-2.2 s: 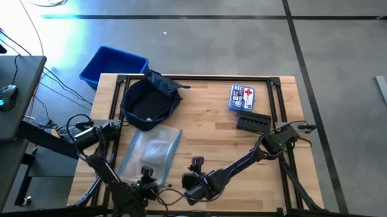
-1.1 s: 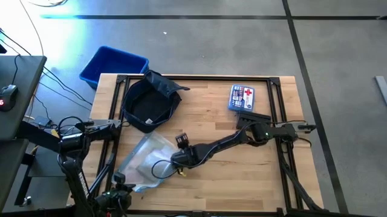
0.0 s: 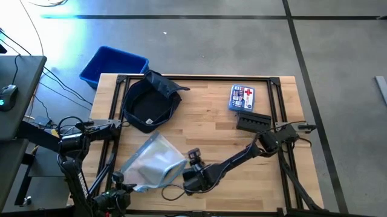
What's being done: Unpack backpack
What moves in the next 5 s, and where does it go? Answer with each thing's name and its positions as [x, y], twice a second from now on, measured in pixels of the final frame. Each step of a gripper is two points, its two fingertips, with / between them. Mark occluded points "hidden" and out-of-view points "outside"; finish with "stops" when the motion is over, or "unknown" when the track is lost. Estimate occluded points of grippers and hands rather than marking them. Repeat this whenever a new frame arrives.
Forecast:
clear zip pouch with blue trim: [151, 163] [151, 163] [151, 163] [151, 163] [151, 163] [151, 162] [167, 165] [183, 164] [186, 159] [190, 160] [192, 161]
dark calculator: [155, 168] [155, 168] [155, 168] [155, 168] [155, 167] [155, 166] [173, 169] [192, 167] [196, 161] [201, 159] [201, 158]
robot's left gripper: [137, 184]/[137, 184] [137, 185]/[137, 185] [139, 186]/[139, 186] [139, 186]/[139, 186] [140, 187]/[140, 187] [143, 186]/[143, 186] [149, 187]/[149, 187] [160, 171]/[160, 171] [160, 169]/[160, 169] [158, 165]/[160, 169] [166, 176]/[167, 184]
robot's right gripper: [191, 160]/[191, 160] [205, 156]/[205, 156] [195, 165]/[194, 164] [190, 158]/[185, 154] [188, 158]/[183, 155] [185, 155]/[185, 155] [194, 154]/[194, 154] [216, 155]/[216, 155] [217, 151]/[217, 151] [219, 153]/[219, 153] [218, 154]/[218, 154]

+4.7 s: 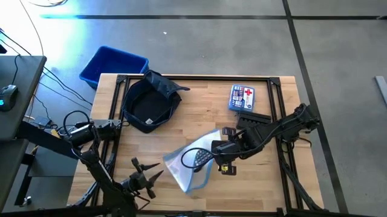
clear zip pouch with blue trim: [192, 160] [191, 161] [192, 160] [193, 158] [189, 161] [188, 164] [190, 165] [190, 167] stops
dark calculator: [203, 158] [200, 158] [200, 158] [201, 159] [201, 161] [198, 167] [195, 172] [194, 175] stops
robot's left gripper: [160, 164]/[163, 170] [174, 183]/[173, 192] [186, 177]/[187, 186] [192, 178]/[193, 185] [182, 182]/[182, 182] [175, 177]/[175, 177] [174, 176]/[174, 176] [174, 180]/[174, 180] [177, 182]/[177, 182] [177, 187]/[177, 187] [181, 186]/[182, 192]
robot's right gripper: [220, 154]/[220, 154] [217, 154]/[217, 154] [217, 154]/[217, 154] [216, 154]/[216, 154] [220, 152]/[220, 152] [225, 145]/[226, 141] [199, 185]/[199, 175] [183, 184]/[185, 177] [179, 183]/[181, 178] [183, 187]/[183, 186] [182, 187]/[182, 187]

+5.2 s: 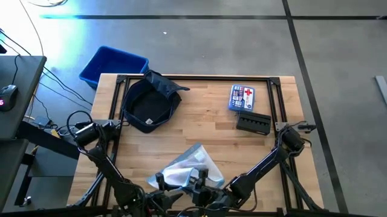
clear zip pouch with blue trim: [187, 168] [184, 171] [181, 174] [181, 176] [192, 171] [190, 166] [189, 163] [187, 169] [189, 165] [190, 162] [192, 159]
dark calculator: [193, 175] [193, 174] [192, 174] [193, 173] [197, 170] [195, 166] [194, 165] [193, 171] [195, 166] [197, 161] [198, 156]
robot's left gripper: [183, 187]/[184, 193] [180, 194]/[180, 194] [167, 201]/[167, 201] [161, 194]/[161, 194] [168, 181]/[168, 181] [169, 180]/[169, 180] [165, 170]/[165, 170] [165, 170]/[165, 170] [159, 164]/[159, 164] [166, 171]/[166, 171] [176, 182]/[176, 188]
robot's right gripper: [182, 188]/[182, 188] [185, 192]/[185, 191] [196, 190]/[196, 190] [224, 183]/[224, 183] [228, 184]/[228, 184] [217, 192]/[217, 192] [212, 176]/[212, 176] [199, 204]/[199, 204] [222, 184]/[222, 184] [223, 176]/[223, 176] [237, 164]/[239, 162]

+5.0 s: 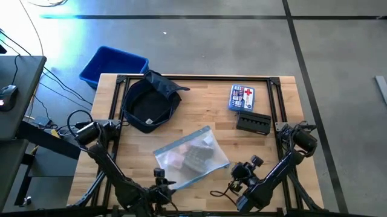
dark navy fabric backpack: [152, 101] [152, 101] [152, 101] [154, 105] [160, 110] [169, 114] [178, 118] [182, 115] [183, 108] stops
robot's left gripper: [176, 182]/[176, 188] [168, 139]/[169, 144] [150, 121]/[151, 126] [147, 122]/[147, 126] [182, 138]/[182, 138] [188, 138]/[188, 144] [181, 147]/[180, 153] [194, 127]/[196, 132] [180, 160]/[178, 166] [158, 197]/[157, 204] [172, 194]/[169, 199]
robot's right gripper: [237, 164]/[239, 162] [231, 167]/[237, 161] [227, 168]/[232, 162] [226, 171]/[230, 164] [225, 169]/[229, 162] [225, 169]/[229, 162] [224, 169]/[228, 162] [223, 169]/[228, 162] [218, 183]/[218, 176] [211, 167]/[210, 161] [209, 163]/[209, 163]

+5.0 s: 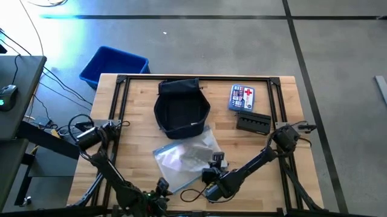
clear zip pouch with blue trim: [189, 159] [191, 160] [195, 165] [185, 138] [173, 106] [171, 93] [169, 94] [167, 106] [165, 118] [159, 120] [157, 122]
dark navy fabric backpack: [183, 108] [183, 108] [183, 108] [182, 108] [179, 108] [178, 107] [175, 108] [170, 109] [164, 111] [157, 114] [154, 114]
robot's left gripper: [172, 194]/[169, 199] [177, 186]/[175, 190] [179, 184]/[179, 184] [173, 137]/[173, 137] [162, 106]/[162, 106] [156, 81]/[156, 81] [174, 95]/[174, 95] [177, 106]/[177, 106] [173, 124]/[173, 124] [170, 125]/[170, 125] [167, 132]/[167, 132]
robot's right gripper: [209, 163]/[209, 163] [209, 166]/[209, 166] [216, 173]/[216, 173] [205, 143]/[205, 143] [197, 94]/[197, 94] [181, 80]/[181, 80] [185, 87]/[185, 87] [182, 94]/[182, 94] [179, 114]/[179, 114] [166, 110]/[166, 110] [168, 113]/[169, 112]

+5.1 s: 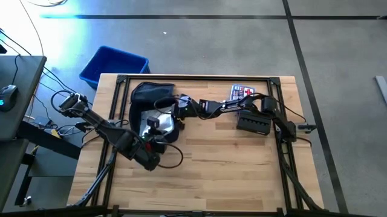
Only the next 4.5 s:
clear zip pouch with blue trim: [157, 123] [158, 121] [159, 118] [178, 132] [189, 153] [193, 167] [194, 172] [192, 171] [190, 169] [188, 170]
dark navy fabric backpack: [154, 113] [154, 112] [155, 111] [181, 121] [195, 137] [201, 144] [202, 145] [199, 142] [197, 140] [197, 140]
dark calculator: hidden hidden hidden hidden hidden [202, 165] [201, 163] [198, 161] [196, 159] [195, 160]
robot's left gripper: [167, 131]/[167, 131] [161, 123]/[161, 123] [162, 125]/[162, 125] [172, 139]/[172, 139] [193, 169]/[193, 169] [183, 190]/[182, 196] [172, 149]/[173, 153] [178, 153]/[178, 157] [180, 159]/[180, 163] [184, 142]/[182, 148]
robot's right gripper: [169, 114]/[170, 112] [184, 136]/[181, 127] [173, 131]/[171, 125] [195, 158]/[195, 158] [209, 178]/[209, 178] [218, 186]/[216, 180] [220, 187]/[220, 179] [218, 173]/[217, 167] [211, 156]/[211, 156] [211, 156]/[211, 156]

